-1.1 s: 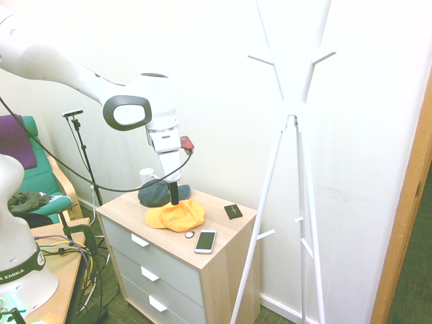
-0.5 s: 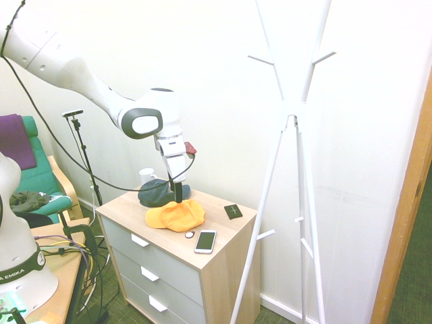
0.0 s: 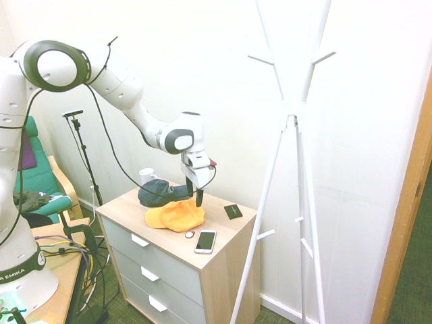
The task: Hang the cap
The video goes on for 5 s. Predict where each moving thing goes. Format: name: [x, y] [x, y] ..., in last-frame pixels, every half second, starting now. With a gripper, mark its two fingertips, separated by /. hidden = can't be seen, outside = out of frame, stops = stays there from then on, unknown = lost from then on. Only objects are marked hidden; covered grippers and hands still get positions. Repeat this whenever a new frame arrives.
yellow cap: [177, 216] [176, 216] [175, 215] [175, 215] [176, 216] [177, 217] [179, 219] [202, 213] [225, 183] [225, 140] [226, 111]
gripper: [199, 204]/[191, 196] [199, 206]/[191, 198] [191, 204]/[183, 197] [188, 204]/[180, 197] [188, 204]/[182, 198] [187, 204]/[184, 202] [189, 204]/[188, 203] [200, 189]/[200, 189] [218, 155]/[217, 156] [214, 112]/[213, 114] [210, 65]/[210, 68]

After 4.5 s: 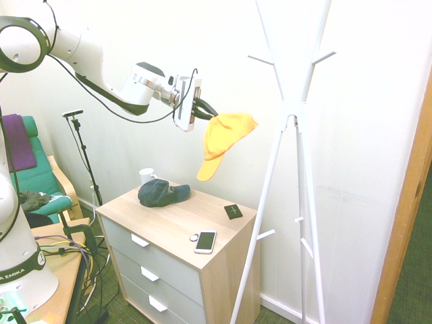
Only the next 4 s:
yellow cap: [225, 140] [226, 111] [227, 83] [228, 55] [238, 77] [242, 85] [244, 87] [244, 92] [247, 96]
gripper: [214, 112]/[213, 114] [210, 65]/[210, 68] [205, 25]/[205, 28] [215, 27]/[215, 30] [224, 57]/[224, 59] [225, 60]/[225, 63] [225, 55]/[225, 68] [226, 48]/[224, 75] [226, 47]/[224, 75]

